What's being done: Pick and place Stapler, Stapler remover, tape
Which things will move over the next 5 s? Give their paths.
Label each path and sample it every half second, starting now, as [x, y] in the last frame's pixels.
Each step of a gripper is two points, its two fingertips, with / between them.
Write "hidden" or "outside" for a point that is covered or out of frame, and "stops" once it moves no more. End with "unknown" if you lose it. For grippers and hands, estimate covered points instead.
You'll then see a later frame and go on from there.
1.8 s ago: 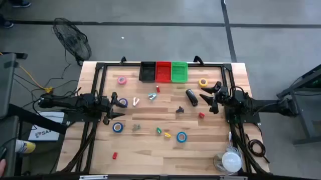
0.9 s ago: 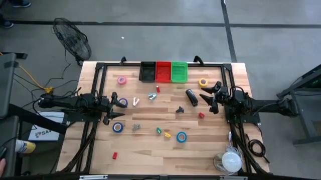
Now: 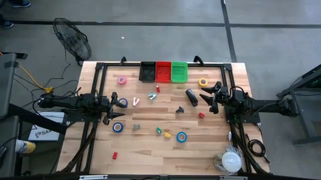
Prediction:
robot's right gripper: [199, 94]/[201, 89] [199, 94]/[201, 89] [199, 94]/[201, 89] [200, 94]/[201, 89] [201, 86]/[204, 83] [196, 87]/[200, 85] [190, 90]/[196, 88] [191, 94]/[197, 92] [190, 96]/[196, 94] [189, 98]/[194, 96] [187, 98]/[191, 95]

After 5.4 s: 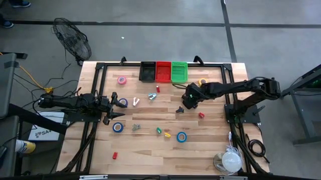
black stapler: [192, 98] [192, 98] [192, 98] [192, 99] [188, 95] [181, 84] [174, 74] [168, 72] stops
robot's right gripper: [188, 100]/[193, 96] [189, 102]/[193, 98] [190, 107]/[194, 103] [191, 108]/[194, 105] [190, 107]/[192, 104] [173, 87]/[175, 85] [167, 74]/[170, 73] [161, 72]/[164, 71] [163, 73]/[166, 72] stops

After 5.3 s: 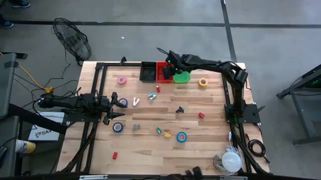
robot's right gripper: [172, 71]/[177, 70] [195, 79]/[200, 76] [201, 86]/[205, 83] [200, 85]/[203, 82] [198, 85]/[202, 83] [199, 88]/[203, 85] [199, 85]/[200, 85] [185, 78]/[186, 77] [176, 74]/[177, 74] [174, 70]/[175, 69] [176, 70]/[177, 70]

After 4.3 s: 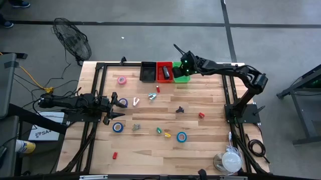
robot's right gripper: [176, 72]/[177, 72] [174, 69]/[175, 68] [176, 75]/[177, 74] [176, 76]/[177, 75] [176, 77]/[177, 77] [175, 78]/[176, 77] [175, 78]/[177, 77] [174, 78]/[177, 77] [175, 78]/[180, 76] [177, 80]/[182, 77] [174, 99]/[178, 94]

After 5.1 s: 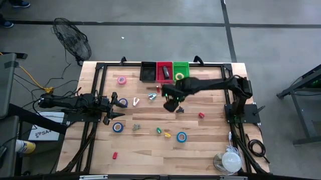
light blue tape roll: [182, 137] [182, 137] [182, 137] [182, 137] [182, 137] hidden hidden hidden hidden hidden [180, 75]
robot's right gripper: [173, 103]/[177, 99] [174, 122]/[178, 117] [176, 137]/[181, 132] [176, 140]/[181, 136] [177, 140]/[181, 136] [180, 137]/[181, 137] [182, 119]/[182, 118] [177, 85]/[178, 85] [179, 71]/[179, 71] [178, 75]/[178, 75] [177, 77]/[178, 77]

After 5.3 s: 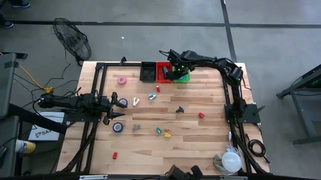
robot's right gripper: [176, 78]/[178, 77] [182, 77]/[186, 74] [194, 89]/[198, 85] [203, 112]/[207, 108] [201, 118]/[206, 113] [201, 119]/[206, 114] [199, 119]/[203, 113] [199, 118]/[202, 115] [199, 117]/[200, 116] [178, 103]/[179, 101] [165, 79]/[166, 78]

